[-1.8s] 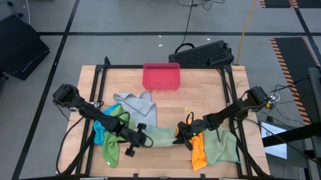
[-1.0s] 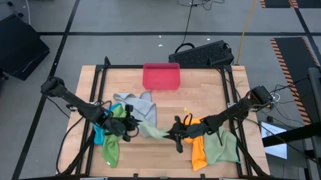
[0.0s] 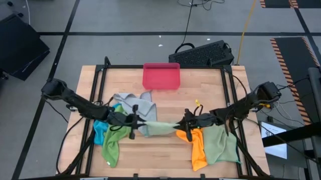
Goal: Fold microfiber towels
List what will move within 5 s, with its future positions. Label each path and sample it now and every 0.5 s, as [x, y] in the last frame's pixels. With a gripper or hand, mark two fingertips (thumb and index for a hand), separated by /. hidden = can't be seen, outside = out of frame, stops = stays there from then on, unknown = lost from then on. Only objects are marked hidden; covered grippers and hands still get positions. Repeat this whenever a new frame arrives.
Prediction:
pale mint towel: [161, 129] [163, 131] [164, 132] [165, 133] [166, 134] [166, 134] [166, 134] [165, 133] [165, 132] [164, 130] [163, 130]
robot's left gripper: [149, 124]/[149, 125] [152, 130]/[152, 135] [152, 129]/[152, 137] [160, 137]/[160, 140] [158, 137]/[158, 142] [158, 131]/[159, 143] [160, 141]/[160, 142] [157, 135]/[157, 135] [157, 131]/[157, 131] [156, 129]/[157, 130] [152, 124]/[153, 128]
robot's right gripper: [173, 128]/[173, 127] [176, 131]/[176, 130] [177, 130]/[177, 129] [177, 131]/[177, 130] [179, 137]/[179, 136] [179, 135]/[179, 134] [179, 136]/[179, 135] [176, 127]/[177, 124] [175, 132]/[175, 129] [168, 128]/[168, 128] [168, 126]/[168, 126]

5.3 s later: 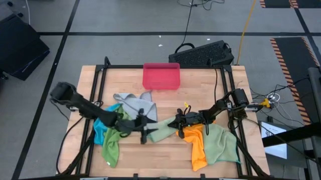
pale mint towel: [162, 129] [163, 130] [163, 130] [162, 131] [161, 131] [160, 131] [160, 130] [160, 123] [159, 106] [159, 85] [160, 70]
robot's left gripper: [158, 122]/[159, 129] [156, 127]/[158, 132] [156, 128]/[157, 132] [157, 127]/[158, 131] [151, 138]/[150, 145] [154, 130]/[153, 141] [154, 132]/[153, 135] [152, 127]/[152, 127] [153, 107]/[153, 108] [155, 86]/[155, 86] [153, 69]/[153, 70]
robot's right gripper: [168, 126]/[168, 126] [168, 126]/[168, 126] [169, 125]/[169, 123] [168, 124]/[169, 122] [168, 123]/[168, 123] [168, 123]/[168, 123] [168, 124]/[168, 123] [170, 118]/[171, 115] [172, 111]/[173, 107] [173, 95]/[175, 91] [164, 74]/[168, 67]

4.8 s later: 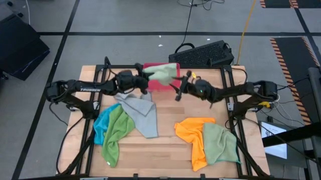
pale mint towel: [161, 73] [158, 66] [161, 71] [161, 74] [161, 76] [161, 77] [161, 78] [160, 79] [161, 76] [161, 68] [162, 64]
hand on the left: outside outside [127, 179]/[127, 176] [129, 179]/[128, 175] [130, 179]/[129, 174] [138, 179]/[137, 173] [147, 179]/[146, 173] outside outside [132, 179]/[140, 173] [134, 178]/[141, 171]
hand on the right: outside outside outside outside [188, 179]/[187, 174] [188, 179]/[187, 175] [189, 179]/[188, 175] [187, 179]/[186, 176] [187, 178]/[186, 174] [188, 176]/[186, 168] [188, 175]/[186, 167]
robot's left gripper: [154, 73]/[154, 74] [153, 70]/[153, 71] [154, 74]/[155, 75] [153, 75]/[154, 75] [153, 78]/[153, 79] [151, 75]/[151, 79] [147, 67]/[148, 74] [152, 70]/[154, 75] [155, 78]/[157, 85] [152, 64]/[155, 69] [157, 63]/[162, 71]
robot's right gripper: [168, 83]/[171, 77] [162, 69]/[165, 62] [166, 72]/[166, 71] [167, 73]/[167, 73] [167, 76]/[167, 75] [167, 80]/[167, 79] [168, 80]/[167, 79] [167, 81]/[167, 80] [166, 77]/[165, 76] [166, 63]/[166, 63] [166, 58]/[166, 58]

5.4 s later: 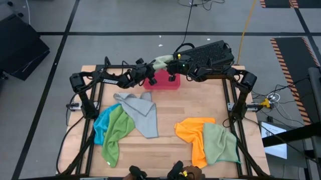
pale mint towel: [161, 63] [161, 67] [161, 71] [162, 73] [162, 76] [162, 77] [161, 78] [160, 79] stops
robot's left gripper: [153, 65]/[155, 69] [153, 70]/[153, 70] [153, 74]/[153, 75] [152, 75]/[152, 76] [152, 75]/[152, 76] [152, 74]/[152, 76] [152, 73]/[152, 78] [154, 73]/[155, 78] [154, 82]/[154, 83] [153, 77]/[153, 77] [147, 81]/[147, 81]
robot's right gripper: [164, 64]/[164, 63] [166, 70]/[166, 70] [167, 73]/[167, 72] [167, 75]/[167, 71] [163, 71]/[163, 68] [163, 76]/[163, 76] [164, 81]/[164, 81] [164, 82]/[164, 82] [168, 82]/[168, 82] [176, 91]/[176, 91] [169, 83]/[169, 83]

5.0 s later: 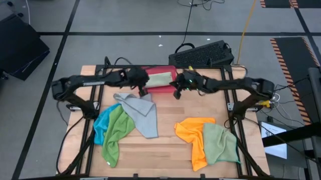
robot's left gripper: [147, 81]/[147, 81] [140, 88]/[141, 89] [141, 93]/[141, 93] [142, 95]/[142, 96] [143, 102]/[143, 103] [143, 111]/[143, 117] [145, 114]/[145, 120] [144, 111]/[145, 116] [146, 115]/[146, 118] [145, 111]/[146, 115] [147, 113]/[147, 113]
robot's right gripper: [169, 83]/[169, 83] [162, 76]/[162, 76] [165, 78]/[165, 78] [165, 76]/[165, 76] [166, 104]/[166, 104] [171, 120]/[171, 120] [171, 122]/[171, 122] [169, 123]/[169, 123] stops

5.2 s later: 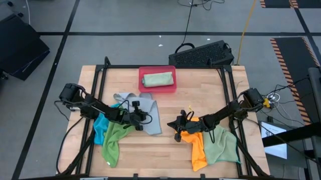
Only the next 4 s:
grey towel: [142, 111] [145, 114] [146, 117] [146, 117] [146, 118] [152, 123] [159, 129] [164, 130] [164, 130]
robot's left gripper: [148, 113]/[148, 114] [152, 118]/[152, 119] [150, 125]/[150, 125] [151, 126]/[151, 126] [148, 123]/[148, 128] [143, 118]/[143, 122] [150, 136]/[149, 138] [148, 129]/[147, 135] [145, 132]/[145, 138]
robot's right gripper: [167, 124]/[167, 124] [166, 127]/[166, 126] [154, 124]/[157, 119] [151, 124]/[153, 120] [155, 126]/[155, 126] [160, 130]/[160, 130] [169, 126]/[169, 126] [181, 123]/[181, 123] [180, 121]/[180, 121]

